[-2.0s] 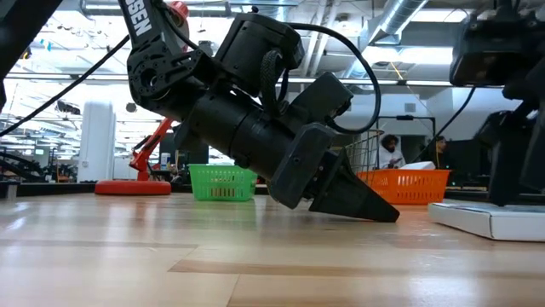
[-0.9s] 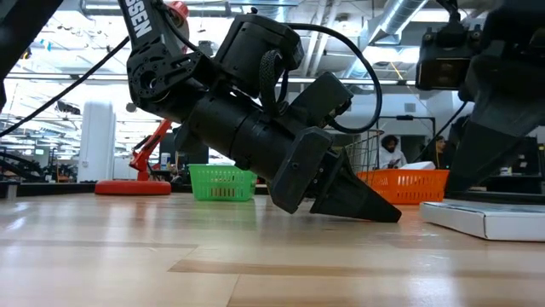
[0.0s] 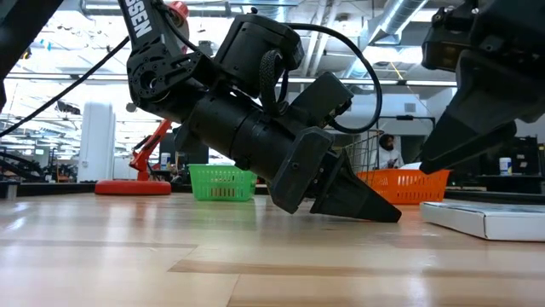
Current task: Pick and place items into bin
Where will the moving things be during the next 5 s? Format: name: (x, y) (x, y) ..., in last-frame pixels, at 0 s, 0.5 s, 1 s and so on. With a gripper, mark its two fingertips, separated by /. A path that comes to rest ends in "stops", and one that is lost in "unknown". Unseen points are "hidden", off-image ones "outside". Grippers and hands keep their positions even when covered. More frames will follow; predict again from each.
robot's left gripper: (393, 243)/(393, 243) (396, 239)/(396, 239) (408, 213)/(408, 213) (393, 148)/(393, 148) (390, 141)/(390, 141) (386, 147)/(386, 147) (390, 138)/(390, 138) (394, 130)/(394, 130) stops
robot's right gripper: (424, 155)/(422, 170) (418, 157)/(419, 175) (474, 193)/(448, 194) (415, 175)/(409, 184) (377, 174)/(384, 183) (372, 136)/(361, 147) (373, 83)/(355, 106) (382, 60)/(354, 93) (366, 56)/(345, 96) (366, 60)/(338, 95) (381, 54)/(335, 91)

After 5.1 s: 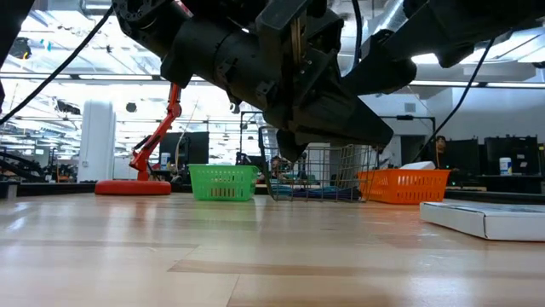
flat white cardboard box: (506, 217) (506, 217) (506, 217) (506, 217) (506, 217) (510, 219) (515, 221) (519, 223) (502, 224) (497, 226) (498, 227)
robot's left gripper: (394, 132)/(394, 132) (390, 137)/(390, 137) (310, 212)/(310, 212) (295, 213)/(295, 213) (295, 214)/(295, 214) (294, 215)/(294, 215) (294, 216)/(294, 216) (292, 217)/(292, 217) (294, 215)/(294, 215) (300, 211)/(300, 211) (300, 210)/(300, 210)
robot's right gripper: (382, 55)/(336, 92) (369, 69)/(331, 99) (412, 111)/(380, 132) outside/(490, 138) outside/(510, 185) outside/(502, 209) outside/(527, 217) outside/(539, 253) outside/(509, 229) outside/(463, 216) (536, 185)/(449, 210)

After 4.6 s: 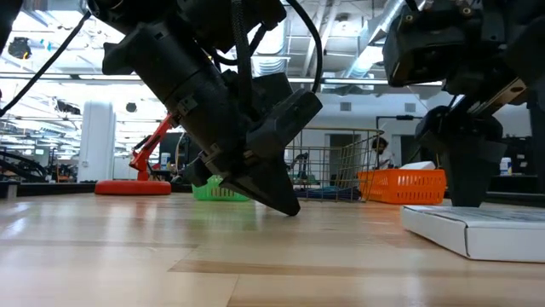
flat white cardboard box: (497, 226) (499, 227) (502, 228) (514, 231) (514, 233) (508, 231) (456, 223) (452, 223) (445, 223) stops
robot's left gripper: (300, 211)/(300, 211) (300, 210)/(300, 210) (301, 210)/(301, 210) (301, 210)/(301, 210) (303, 208)/(303, 208) (361, 176)/(361, 176) (358, 194)/(358, 194) (332, 222)/(332, 222) (339, 219)/(339, 219) stops
robot's right gripper: outside/(463, 216) (534, 183)/(448, 208) (537, 183)/(453, 210) outside/(480, 220) outside/(491, 258) (528, 272)/(457, 250) (435, 250)/(404, 235) (433, 250)/(403, 236) (424, 249)/(396, 236) (400, 241)/(393, 237) (400, 240)/(400, 240)

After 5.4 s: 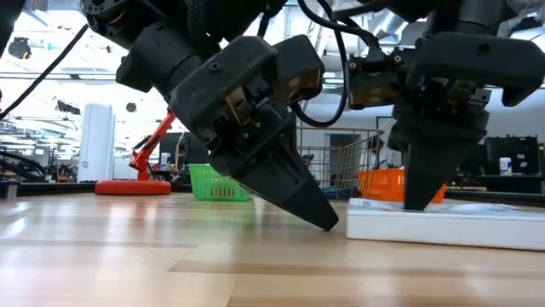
flat white cardboard box: (456, 221) (470, 198) (465, 177) (447, 157) (430, 137) (413, 135) (405, 139) (405, 147) (407, 158) (409, 169) (410, 172)
robot's left gripper: (341, 217)/(341, 217) (339, 219)/(339, 219) (338, 220)/(338, 220) (338, 219)/(338, 219) (338, 217)/(338, 217) (337, 218)/(337, 218) (336, 219)/(336, 219) (335, 220)/(335, 220) (335, 220)/(335, 220) (359, 58)/(359, 58) outside
robot's right gripper: (413, 227)/(413, 227) (445, 188)/(445, 188) (454, 147)/(454, 147) (451, 119)/(451, 119) (441, 117)/(441, 117) (409, 126)/(409, 126) (408, 126)/(409, 126) (408, 127)/(411, 127) (405, 126)/(409, 126) (435, 115)/(437, 115) (444, 63)/(444, 65)

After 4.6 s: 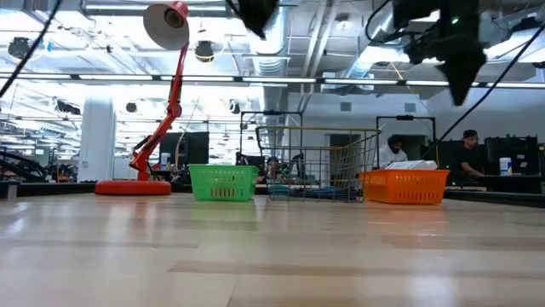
robot's left gripper: outside outside outside (131, 17)/(131, 17) (142, 46)/(142, 46) (141, 47)/(141, 47) (144, 45)/(144, 45) (144, 52)/(144, 52) (120, 148)/(120, 148) (107, 147)/(107, 147) (114, 64)/(114, 64)
robot's right gripper: (456, 107)/(458, 107) (441, 27)/(440, 32) (479, 16)/(474, 25) (463, 15)/(458, 23) (450, 42)/(446, 50) (434, 72)/(429, 78) stops

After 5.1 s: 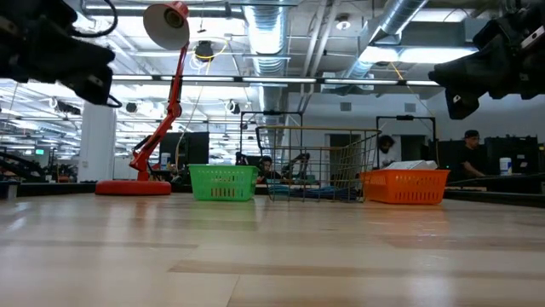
robot's left gripper: (114, 57)/(114, 57) (112, 44)/(112, 44) (115, 47)/(115, 47) (123, 52)/(123, 52) (126, 54)/(126, 54) stops

